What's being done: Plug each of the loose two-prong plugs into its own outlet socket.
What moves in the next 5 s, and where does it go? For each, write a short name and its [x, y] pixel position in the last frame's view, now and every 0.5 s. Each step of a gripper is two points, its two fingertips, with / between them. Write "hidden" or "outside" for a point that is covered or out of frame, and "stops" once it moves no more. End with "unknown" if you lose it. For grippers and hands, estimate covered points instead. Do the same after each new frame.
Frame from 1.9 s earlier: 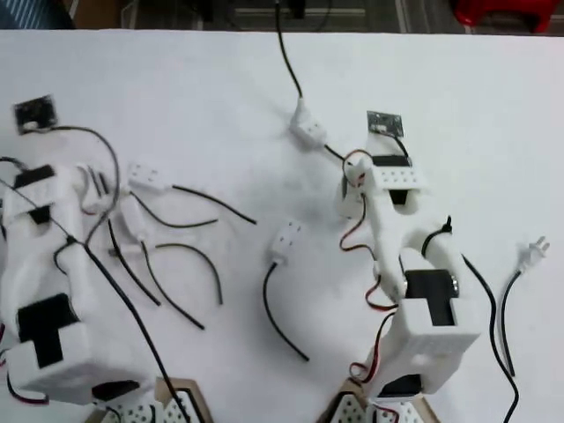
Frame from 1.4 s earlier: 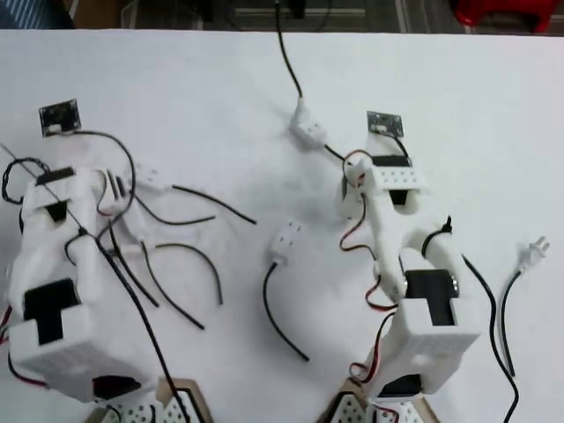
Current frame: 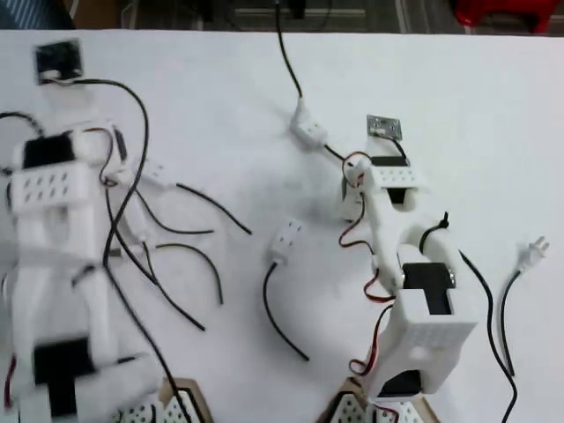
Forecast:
white two-prong plug with black cord: [113, 201] [137, 185] [110, 181] [115, 172] [90, 170] [92, 190] [104, 206] [112, 208] [119, 211] [111, 231] [111, 238]
left gripper: [95, 152]/[116, 148] [116, 143]/[135, 141] [72, 159]/[99, 152] [66, 159]/[99, 148] [34, 167]/[73, 154] [32, 191]/[79, 179] [46, 206]/[97, 193] [59, 206]/[108, 194] [70, 208]/[117, 199] [60, 227]/[109, 223] [58, 233]/[107, 226]
right gripper: [377, 211]/[354, 210] [377, 211]/[354, 210] [380, 202]/[357, 200] [372, 147]/[369, 142] [270, 103]/[333, 83] [179, 109]/[195, 91] [103, 94]/[111, 85] [82, 110]/[90, 101] [98, 131]/[105, 122] [93, 171]/[96, 161] [89, 182]/[92, 172]

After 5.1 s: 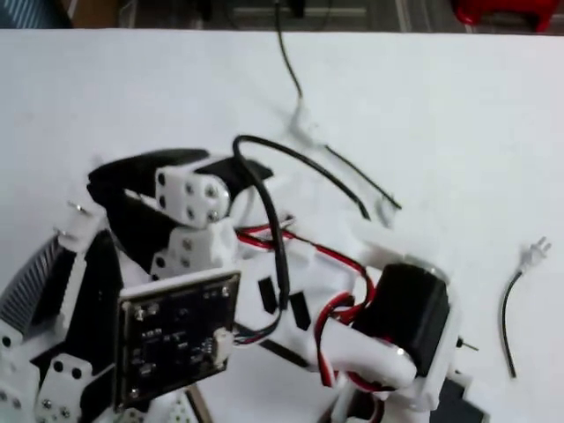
white two-prong plug with black cord: [111, 241] [119, 225] [118, 224] [127, 228] [134, 234] [134, 249] [134, 263] [141, 273] [178, 264] [186, 272] [161, 298]
left gripper: [58, 235]/[106, 230] [71, 215]/[115, 210] [73, 213]/[117, 209] [91, 218]/[130, 219] [108, 219]/[143, 224] [122, 202]/[152, 206] [136, 185]/[161, 188] [158, 172]/[178, 175] [211, 178]/[228, 181] [229, 199]/[246, 211] [225, 203]/[249, 214]
right gripper: [87, 186]/[90, 175] [97, 172]/[98, 161] [96, 161]/[97, 152] [99, 161]/[101, 151] [105, 159]/[107, 149] [122, 153]/[124, 142] [138, 146]/[141, 136] [167, 137]/[171, 127] [244, 118]/[250, 109] [280, 120]/[286, 111] [289, 122]/[295, 111]

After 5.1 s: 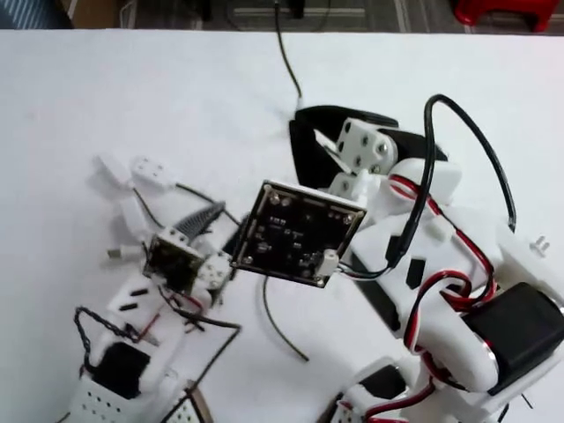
white two-prong plug with black cord: [154, 304] [116, 294] stops
left gripper: [224, 203]/[249, 212] [196, 198]/[228, 211] [70, 184]/[106, 174] [25, 238]/[65, 226] [10, 254]/[45, 241] [2, 256]/[29, 236] [12, 263]/[45, 239] [35, 283]/[76, 262] [47, 290]/[85, 268] [38, 277]/[73, 255] [42, 292]/[75, 273]
right gripper: [290, 122]/[296, 111] [292, 132]/[298, 123] [292, 137]/[298, 127] [287, 159]/[292, 150] [278, 176]/[282, 167] [278, 192]/[282, 183] [282, 201]/[285, 192] [276, 211]/[280, 202] stops

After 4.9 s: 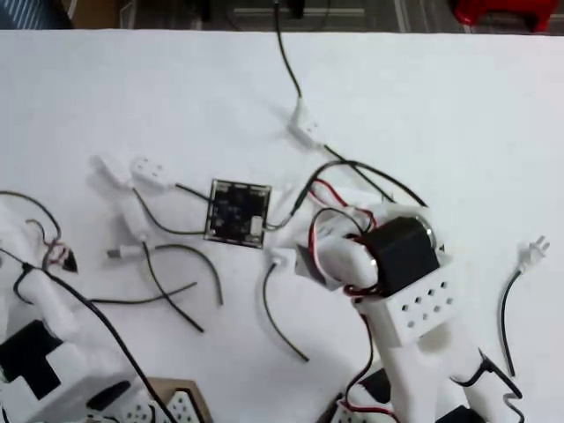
white two-prong plug with black cord: [114, 298] [114, 298] [113, 299] [107, 300] [84, 296] [70, 293] hidden hidden hidden [47, 284] [47, 288]
left gripper: [42, 291]/[76, 271] [42, 295]/[71, 277] [43, 299]/[68, 284] [45, 299]/[66, 288] [40, 276]/[61, 266] [42, 268]/[65, 257] [51, 275]/[81, 262] [47, 276]/[79, 261] [28, 278]/[58, 261] [9, 280]/[37, 261] [0, 293]/[18, 271]
right gripper: [275, 213]/[279, 204] [275, 213]/[279, 204] [275, 213]/[279, 204] [277, 216]/[281, 207] [289, 229]/[293, 220] [296, 236]/[300, 227] [295, 237]/[299, 228] [293, 239]/[297, 230] stops

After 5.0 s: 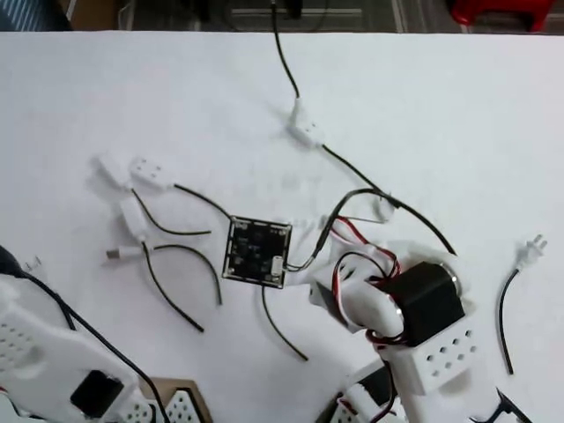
white two-prong plug with black cord: [47, 288] [47, 283] [50, 272] [66, 250] [83, 215] [107, 218] [160, 204] [213, 195] [233, 196] [218, 186] [208, 178]
left gripper: [0, 293]/[18, 271] [19, 286]/[47, 270] [33, 276]/[61, 268] [52, 251]/[78, 248] [68, 197]/[93, 193] [93, 174]/[119, 170] [152, 158]/[181, 157] [211, 154]/[243, 160] [230, 164]/[262, 175] [205, 163]/[237, 174] [191, 163]/[223, 171]
right gripper: [291, 241]/[294, 232] [291, 241]/[294, 232] [305, 252]/[309, 243] [308, 262]/[312, 253] [334, 239]/[339, 231] [355, 220]/[361, 214] [361, 204]/[367, 198] [354, 182]/[362, 176] [300, 176]/[307, 168] [216, 205]/[223, 195] [176, 221]/[181, 210]

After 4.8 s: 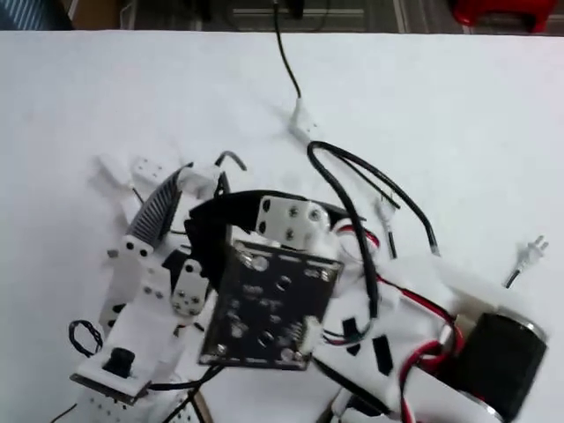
white two-prong plug with black cord: [210, 178] [206, 178] [209, 178] [212, 180] [214, 182] [216, 182] [223, 174] [242, 172] [258, 177] [274, 183] [289, 189]
left gripper: [190, 163]/[223, 172] [192, 162]/[224, 171] [196, 164]/[227, 173] [198, 163]/[230, 172] [202, 162]/[234, 171] [208, 158]/[238, 168] [222, 141]/[249, 152] [248, 133]/[273, 143] [264, 144]/[287, 154] [280, 154]/[302, 165] [295, 165]/[315, 175]
right gripper: [184, 222]/[190, 211] [164, 219]/[167, 208] [197, 168]/[202, 158] [194, 164]/[198, 154] [215, 144]/[220, 134] [289, 107]/[296, 97] [427, 132]/[436, 127] [483, 198]/[491, 197] [477, 236]/[485, 237] [472, 274]/[479, 276] [467, 304]/[474, 308]

